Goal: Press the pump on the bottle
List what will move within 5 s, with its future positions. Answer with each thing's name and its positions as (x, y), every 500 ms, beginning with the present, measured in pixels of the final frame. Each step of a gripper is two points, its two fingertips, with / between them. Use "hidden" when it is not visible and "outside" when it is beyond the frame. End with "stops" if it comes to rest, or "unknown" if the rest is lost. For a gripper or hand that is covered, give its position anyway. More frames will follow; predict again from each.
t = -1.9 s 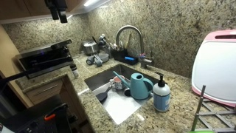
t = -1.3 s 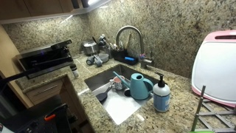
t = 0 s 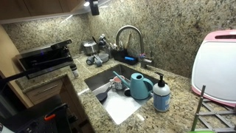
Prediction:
gripper: (97, 15)/(96, 15) (97, 17)/(97, 17) (105, 29)/(105, 29) (114, 36)/(113, 36) (121, 43)/(121, 43) (121, 59)/(121, 59) (126, 64)/(125, 64) (134, 72)/(134, 72) (138, 83)/(138, 83) (139, 96)/(139, 96) (139, 97)/(139, 97)

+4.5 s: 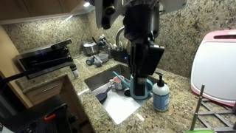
gripper: (139, 96)/(139, 96) (139, 98)/(139, 98) (144, 111)/(144, 110) (157, 110)/(157, 110) (160, 100)/(160, 100) (162, 87)/(161, 87) (159, 82)/(159, 82) (156, 81)/(156, 81) (156, 80)/(155, 80) (155, 74)/(155, 74) (155, 68)/(155, 68)

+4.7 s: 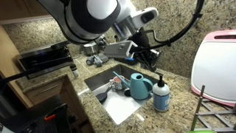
gripper: (154, 71)/(154, 71) (157, 65)/(157, 65) (163, 63)/(163, 63) (167, 66)/(167, 66) (169, 68)/(169, 68) (169, 68)/(169, 68) (168, 70)/(168, 70) (166, 72)/(165, 72) (165, 72)/(164, 72) (165, 72)/(164, 72) (164, 74)/(164, 74)

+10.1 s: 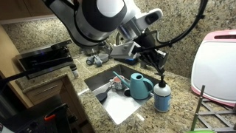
gripper: (163, 73)/(162, 73) (161, 74)/(161, 74) (161, 75)/(161, 75) (162, 75)/(162, 75) (163, 74)/(163, 74) (165, 74)/(164, 74) (165, 74)/(164, 74) (166, 75)/(166, 75) (170, 76)/(170, 76) (170, 76)/(170, 76) (160, 74)/(160, 74)

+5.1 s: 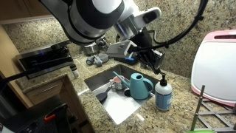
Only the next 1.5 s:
gripper: (158, 73)/(158, 73) (149, 75)/(149, 75) (136, 75)/(136, 75) (118, 70)/(118, 70)

